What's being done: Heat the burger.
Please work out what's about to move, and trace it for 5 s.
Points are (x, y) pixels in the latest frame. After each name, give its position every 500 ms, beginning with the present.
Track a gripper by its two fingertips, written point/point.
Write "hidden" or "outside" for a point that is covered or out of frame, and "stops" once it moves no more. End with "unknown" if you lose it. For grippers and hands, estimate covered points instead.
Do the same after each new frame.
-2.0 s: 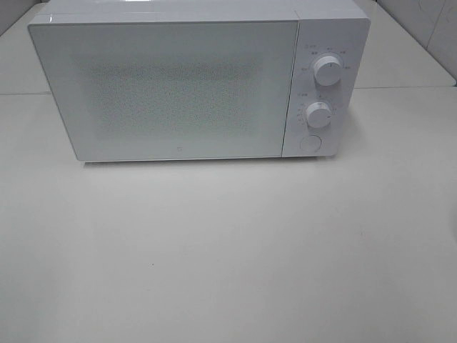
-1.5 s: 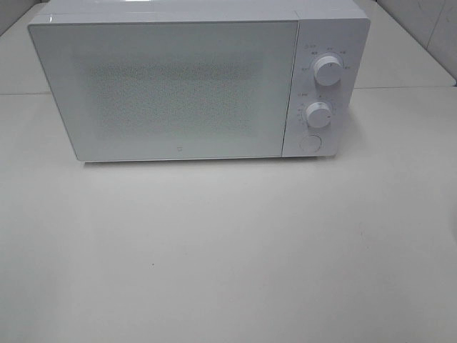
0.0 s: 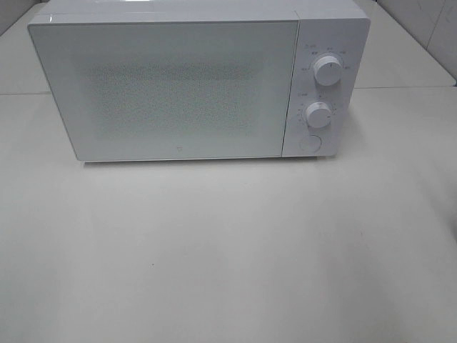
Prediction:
white microwave door: (171, 93) (171, 93) (171, 93) (171, 93) (171, 93) (171, 93) (171, 93) (171, 93) (171, 93) (171, 95) (160, 113)
black robot gripper: outside (419, 136)/(416, 146) (403, 140)/(400, 145) (361, 172)/(360, 178) (318, 151)/(318, 156) (302, 146)/(302, 152) (305, 145)/(305, 151) (307, 141)/(307, 146) stops

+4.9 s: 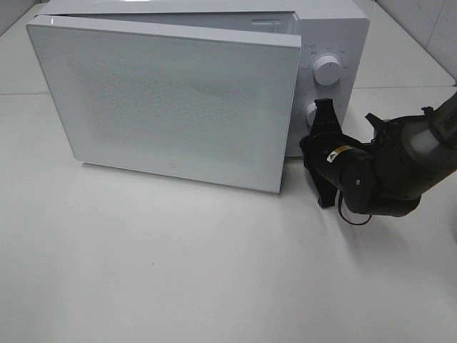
white microwave door: (168, 104) (129, 150) (102, 169) stops
black robot gripper: (304, 140)/(304, 145) (304, 140)/(304, 145) (306, 139)/(306, 144) (310, 148)/(310, 153) (331, 154)/(332, 159) (340, 176)/(340, 181) (334, 222)/(338, 226) (346, 252)/(351, 256) (383, 236)/(390, 239) (428, 239)/(435, 242) outside

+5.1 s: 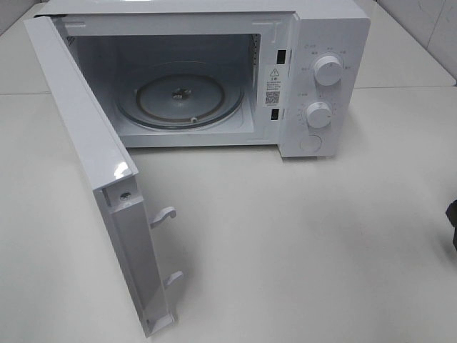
pink plate: hidden hidden hidden hidden hidden hidden hidden (454, 213) (438, 204) (405, 206) (370, 208)
burger: hidden hidden hidden hidden hidden hidden hidden (456, 168) (434, 168) (388, 169) (341, 173)

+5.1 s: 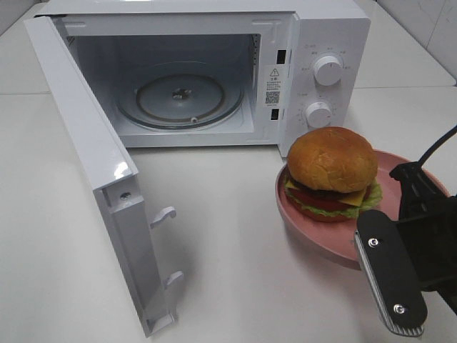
pink plate: (363, 209) (312, 199) (275, 177) (244, 157) (226, 144) (210, 138) (195, 132) (183, 123) (171, 112) (169, 105) (172, 100)
burger: (332, 174) (283, 167) (247, 149) (218, 130) (201, 119) (187, 115) (171, 111) (159, 101) (149, 88) (147, 83) (149, 79)
black robot gripper: (405, 233)/(408, 245) (352, 225)/(356, 237) (311, 201)/(315, 213) (277, 178)/(281, 190) (256, 164)/(259, 175) (239, 158)/(242, 169) (221, 151)/(224, 162) (208, 141)/(210, 151) (195, 129)/(198, 139) (189, 121)/(192, 131) (189, 115)/(191, 125)

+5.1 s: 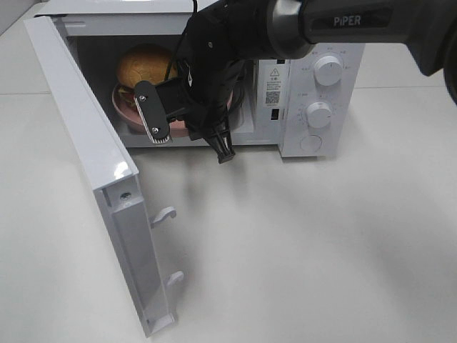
pink plate: (172, 99) (175, 94) (177, 88) (179, 85) (180, 86) (178, 86) stops
burger: (149, 78) (153, 73) (156, 69) (159, 66) (160, 67) (159, 67) stops
black robot gripper: (189, 114)/(191, 124) (191, 109)/(193, 118) (193, 103)/(195, 112) (194, 101)/(197, 109) (194, 102)/(197, 110) (191, 102)/(194, 112) (186, 92)/(192, 113) (185, 85)/(194, 111) (188, 84)/(199, 119) (194, 87)/(207, 129) (202, 93)/(216, 137)

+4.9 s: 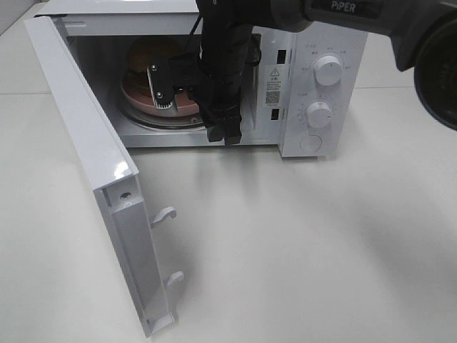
black robot gripper: (200, 93)/(214, 136) (211, 95)/(225, 138) (219, 102)/(233, 146) (236, 120)/(250, 166) (260, 140)/(272, 185) (313, 164)/(314, 203) (363, 176)/(356, 208) (420, 152)/(418, 182) outside outside outside

